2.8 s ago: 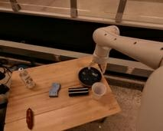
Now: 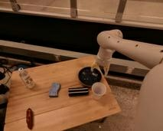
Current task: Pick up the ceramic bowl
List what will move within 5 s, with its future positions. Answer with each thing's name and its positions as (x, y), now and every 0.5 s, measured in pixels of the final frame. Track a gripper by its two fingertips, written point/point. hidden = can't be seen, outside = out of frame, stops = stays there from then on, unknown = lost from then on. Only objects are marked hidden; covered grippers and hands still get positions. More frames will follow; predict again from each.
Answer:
robot's right gripper: (93, 72)/(107, 75) (94, 74)/(108, 78) (94, 77)/(107, 81) (94, 80)/(107, 84) (97, 83)/(104, 86) (98, 85)/(102, 86) (98, 84)/(103, 86) (93, 77)/(107, 82) (93, 64)/(108, 70) (95, 65)/(106, 70) (90, 71)/(105, 77)

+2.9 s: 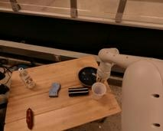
robot's right gripper: (98, 84)/(102, 86) (95, 80)/(106, 84) (92, 66)/(109, 71) (95, 65)/(105, 69) (91, 69)/(106, 76) (89, 75)/(104, 81) (90, 76)/(105, 82) (92, 76)/(106, 84) (94, 77)/(105, 85) (98, 79)/(102, 81) (100, 77)/(101, 78)

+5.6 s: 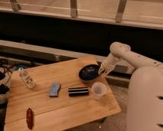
black ceramic bowl: (90, 73) (91, 72) (92, 71) (93, 70) (94, 69) (95, 68) (96, 67) (93, 66) (91, 66) stops
robot's right gripper: (101, 75)/(101, 76) (101, 74)/(102, 75) (103, 72)/(104, 73) (104, 71)/(105, 71) (104, 70)/(105, 71) (108, 70)/(109, 71) (107, 69)/(108, 70) (108, 69)/(109, 70) (98, 67)/(99, 68) (97, 69)/(98, 70) (100, 70)/(101, 70)

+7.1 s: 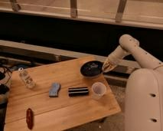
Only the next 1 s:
black ceramic bowl: (92, 70) (89, 71) (87, 73)
robot's right gripper: (103, 71)/(104, 72) (100, 73)/(101, 74) (98, 74)/(99, 75)

